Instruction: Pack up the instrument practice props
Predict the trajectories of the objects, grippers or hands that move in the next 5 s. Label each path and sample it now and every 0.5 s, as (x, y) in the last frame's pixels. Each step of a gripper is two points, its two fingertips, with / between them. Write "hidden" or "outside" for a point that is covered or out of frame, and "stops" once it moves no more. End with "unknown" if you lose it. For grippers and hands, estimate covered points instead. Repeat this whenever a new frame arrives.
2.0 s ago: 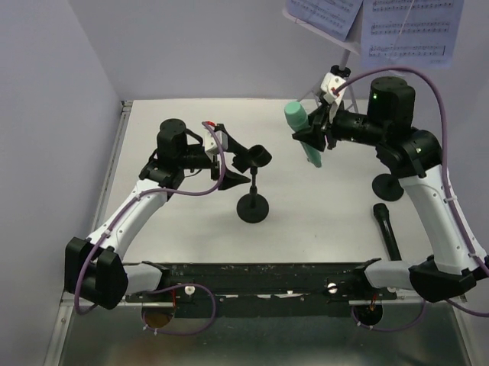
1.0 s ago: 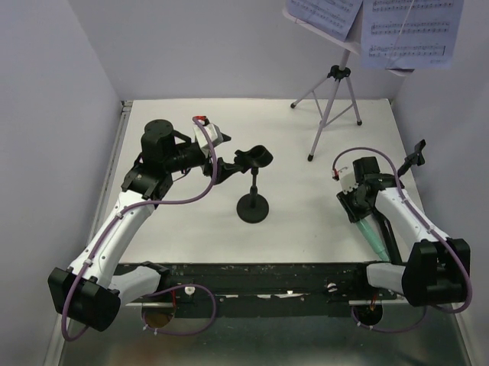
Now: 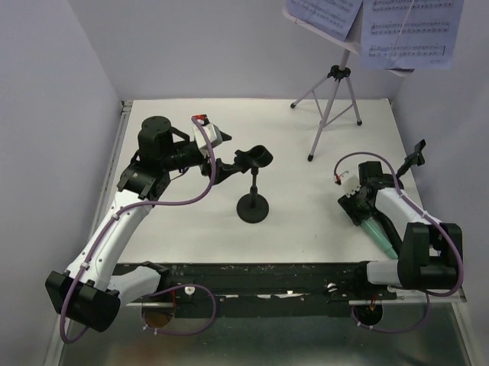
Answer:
black round-base microphone stand: (253, 187) (253, 187) (253, 187) (253, 187) (253, 187) (253, 188) (253, 193) (253, 197) (252, 198) (265, 193) (310, 177)
robot's left gripper: (233, 139)/(243, 167) (241, 135)/(248, 164) (245, 149)/(249, 167) (246, 150)/(249, 166) (248, 150)/(251, 166) (247, 154)/(250, 170) (246, 167)/(249, 181) (245, 169)/(248, 188) (234, 166)/(239, 188) (228, 164)/(235, 185) (228, 161)/(236, 182)
robot's right gripper: (356, 222)/(369, 213) (348, 208)/(370, 197) (308, 162)/(323, 144) (269, 166)/(271, 138) (257, 161)/(257, 143) (256, 161)/(256, 150) (258, 174)/(258, 164) (264, 195)/(264, 173) (259, 193)/(257, 170) (251, 186)/(252, 173) (305, 162)/(314, 152)

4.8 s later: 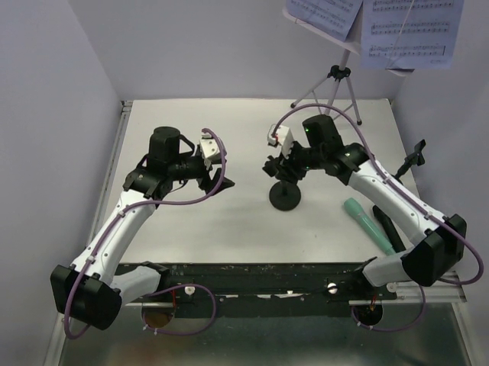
black round-base microphone stand: (284, 184) (348, 166) (363, 169) stops
tripod music stand: (355, 65) (355, 65) (355, 65) (355, 65) (355, 65) (355, 65) (355, 65) (355, 65) (338, 63) (341, 68) (324, 75)
sheet music page: (411, 30) (411, 30) (411, 30) (411, 30) (411, 30) (411, 30) (411, 30) (411, 30) (386, 29) (393, 34) (380, 39)
sheet music page: (325, 14) (325, 14) (325, 14) (325, 14) (325, 14) (325, 14) (325, 14) (325, 14) (299, 15) (305, 18) (287, 25)
robot's left gripper: (227, 162)/(235, 183) (228, 160)/(237, 181) (229, 160)/(237, 180) (230, 160)/(238, 179) (232, 152)/(240, 172) (230, 154)/(238, 173) (227, 156)/(236, 175) (224, 157)/(234, 176) (223, 157)/(232, 177) (225, 157)/(235, 176) (232, 147)/(242, 167)
robot's right gripper: (277, 175)/(282, 163) (344, 152)/(356, 147) (363, 151)/(376, 149) (359, 155)/(386, 150) (340, 150)/(364, 134) (307, 124)/(327, 117) (310, 113)/(330, 111) (315, 116)/(327, 114) (316, 115)/(316, 115) (315, 122)/(315, 122) (298, 131)/(298, 131)

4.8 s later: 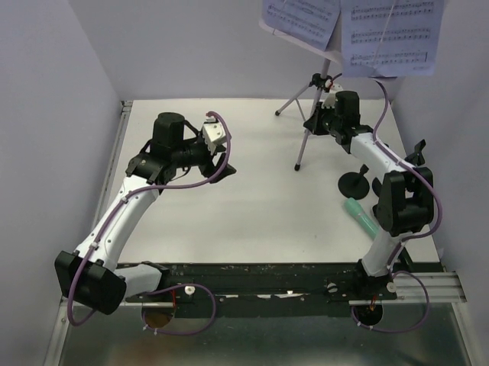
tripod music stand: (334, 72) (308, 80) (282, 88) (272, 91) stops
sheet music page: (391, 36) (362, 43) (333, 51) (322, 54) (322, 54) (322, 54) (322, 54) (322, 54) (323, 53) (325, 51) (323, 44)
sheet music page: (300, 21) (267, 32) (233, 43) (219, 47) (219, 47) (219, 47) (219, 47) (220, 47) (222, 46) stops
robot's left gripper: (227, 150)/(237, 170) (234, 145)/(244, 164) (226, 154)/(236, 175) (221, 164)/(231, 185) (239, 135)/(248, 161) (261, 94)/(273, 122) (268, 83)/(284, 106) (277, 83)/(291, 101) (288, 80)/(295, 90) (294, 84)/(294, 84) (295, 81)/(295, 81)
robot's right gripper: (306, 125)/(306, 125) (290, 141)/(290, 141) (265, 166)/(265, 166) (259, 183)/(263, 173) (278, 195)/(285, 177) (311, 208)/(323, 184) (323, 155)/(339, 120) (308, 119)/(326, 90) (301, 107)/(316, 77) (318, 90)/(343, 63) (302, 97)/(321, 70)

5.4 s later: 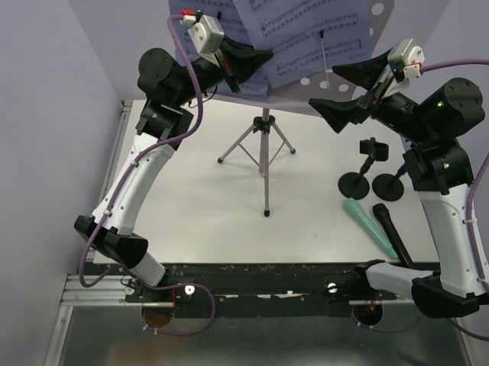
sheet music page: (303, 32) (260, 27) (211, 116) (214, 223) (206, 194) (182, 200) (158, 207) (146, 216) stops
robot's left gripper: (271, 50)/(271, 50) (203, 44)/(203, 44) (155, 126)/(155, 126) (180, 194)/(180, 194) (180, 177)/(180, 177) (145, 193)/(145, 193) (131, 213)/(131, 213) (113, 221)/(113, 221) (111, 224)/(118, 225) (103, 224)/(117, 226) (106, 162)/(128, 166)
robot's right gripper: (312, 97)/(334, 67) (316, 107)/(340, 74) (316, 129)/(338, 95) (311, 131)/(332, 98) (314, 132)/(335, 100) (317, 133)/(339, 100) (316, 126)/(338, 93) (317, 126)/(340, 93) (316, 128)/(339, 95) (317, 127)/(340, 95) (339, 118)/(367, 78)

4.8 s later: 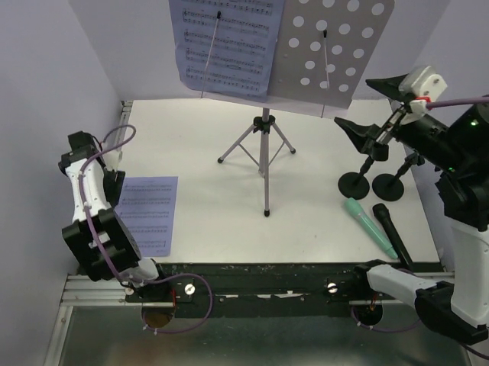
sheet music page: (225, 46) (225, 46) (225, 46) (225, 46) (225, 46) (224, 45) (217, 42) (209, 39) (187, 41) (156, 54) (147, 100)
robot's left gripper: (94, 203)/(116, 206) (131, 123)/(157, 136) (151, 69)/(169, 88) (172, 47)/(182, 67) (188, 56)/(193, 68) (193, 62)/(195, 66) (185, 49)/(194, 63) (170, 38)/(181, 49) (160, 55)/(160, 55) (100, 79)/(100, 79) (112, 114)/(112, 114)
robot's right gripper: (335, 116)/(364, 81) (307, 97)/(324, 60) (242, 101)/(255, 64) (204, 90)/(223, 60) (188, 86)/(208, 55) (180, 92)/(195, 56) (182, 93)/(196, 58) (181, 93)/(196, 58) (182, 93)/(197, 58) (188, 88)/(206, 53) (210, 83)/(232, 42)

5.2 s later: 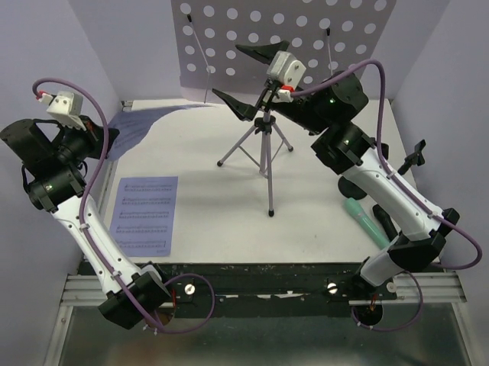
sheet music page: (145, 217) (145, 217) (145, 217) (146, 219) (148, 218) (151, 217) (153, 215) stops
sheet music page: (149, 126) (146, 164) (153, 185) (153, 200) (152, 205) (151, 210) (154, 209) (154, 214) stops
robot's left gripper: (117, 128)/(117, 128) (137, 174)/(137, 174) (142, 184)/(142, 184) (136, 205)/(136, 205) (124, 216)/(124, 216) (122, 217)/(122, 217) (130, 203)/(130, 203) (127, 222)/(127, 222) (124, 227)/(127, 226) (106, 226)/(118, 222) (123, 179)/(140, 181)
robot's right gripper: (213, 88)/(234, 47) (232, 110)/(252, 68) (232, 127)/(248, 88) (234, 128)/(251, 90) (235, 127)/(252, 89) (235, 128)/(252, 90) (235, 127)/(252, 90) (235, 127)/(252, 90) (235, 126)/(252, 90) (235, 126)/(252, 90) (244, 120)/(261, 82)

